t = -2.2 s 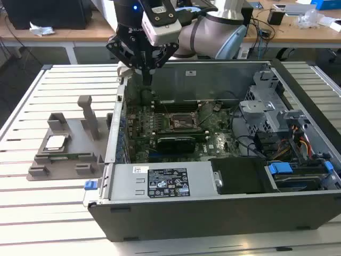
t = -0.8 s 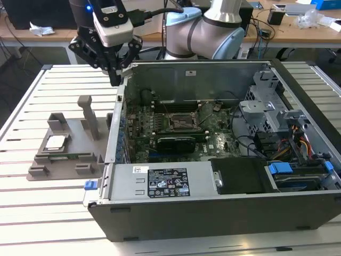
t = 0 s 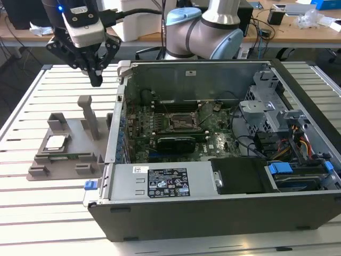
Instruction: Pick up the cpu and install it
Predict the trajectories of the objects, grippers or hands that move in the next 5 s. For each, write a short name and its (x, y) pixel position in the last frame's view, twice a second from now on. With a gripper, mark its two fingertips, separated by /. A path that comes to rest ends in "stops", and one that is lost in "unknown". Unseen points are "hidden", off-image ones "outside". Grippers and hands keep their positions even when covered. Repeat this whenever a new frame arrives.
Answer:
gripper: (97, 85)/(97, 85) (87, 85)/(87, 85) (75, 85)/(74, 85) (66, 85)/(65, 85) (55, 86)/(55, 86) (43, 86)/(43, 86) (30, 87)/(30, 87) (25, 87)/(24, 87) stops

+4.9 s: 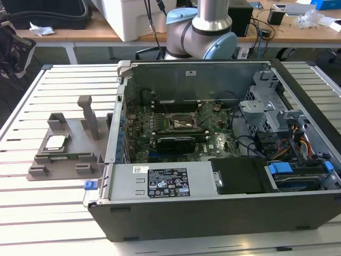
gripper: (24, 87)/(24, 87) (32, 87)/(16, 87) (37, 85)/(10, 85) (40, 86)/(3, 86) (42, 89)/(6, 89) (43, 91)/(7, 92) (44, 93)/(8, 95) (45, 95)/(9, 97) (47, 98)/(11, 99) (48, 101)/(13, 103) (50, 104)/(15, 106)

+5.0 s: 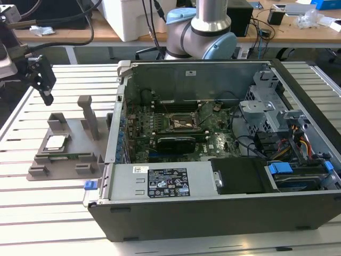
gripper: (50, 104)/(15, 106) (49, 110)/(22, 111) (51, 113)/(24, 115) (52, 115)/(25, 116) (52, 117)/(27, 118) (53, 121)/(28, 123) (55, 124)/(30, 126) (56, 127)/(32, 129) (61, 131)/(37, 133) (62, 134)/(39, 136) (64, 137)/(41, 139)

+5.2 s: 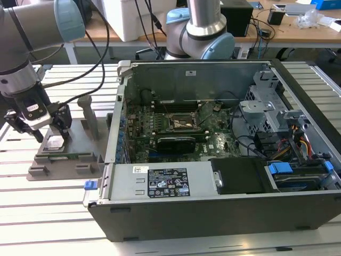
silver square CPU: (55, 142) (55, 142) (55, 142) (55, 142) (55, 142) (54, 142) (53, 140) (48, 132) (40, 119) (33, 108) (28, 99)
gripper: (65, 138)/(42, 141) (66, 141)/(43, 144) (66, 143)/(43, 146) (65, 143)/(43, 146) (64, 144)/(44, 146) (63, 144)/(46, 146) (62, 142)/(44, 144) (57, 132)/(39, 134) (51, 120)/(31, 122) (46, 109)/(25, 111) (40, 98)/(18, 100)

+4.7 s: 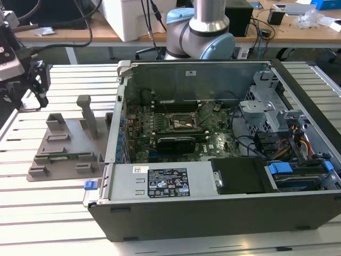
silver square CPU: (31, 103) (26, 95) (18, 82) (11, 70) (14, 68) (19, 68) (39, 69) (58, 69) (78, 70) (95, 71) (118, 74)
gripper: (44, 105)/(22, 107) (39, 95)/(17, 98) (33, 85)/(10, 87) (27, 72)/(2, 74) (27, 71)/(3, 73) (42, 71)/(18, 73) (63, 71)/(39, 73) (81, 72)/(57, 74) (95, 73)/(73, 75) (113, 74)/(91, 76) (133, 77)/(112, 78)

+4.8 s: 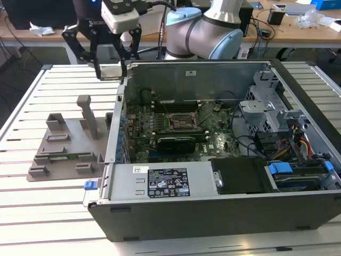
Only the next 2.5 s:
silver square CPU: (111, 73) (129, 76) (148, 79) (166, 83) (180, 86) (185, 89)
gripper: (124, 75)/(102, 77) (145, 79)/(124, 81) (162, 83)/(143, 84) (176, 85)/(157, 86) (192, 89)/(174, 90) (195, 93)/(178, 94)

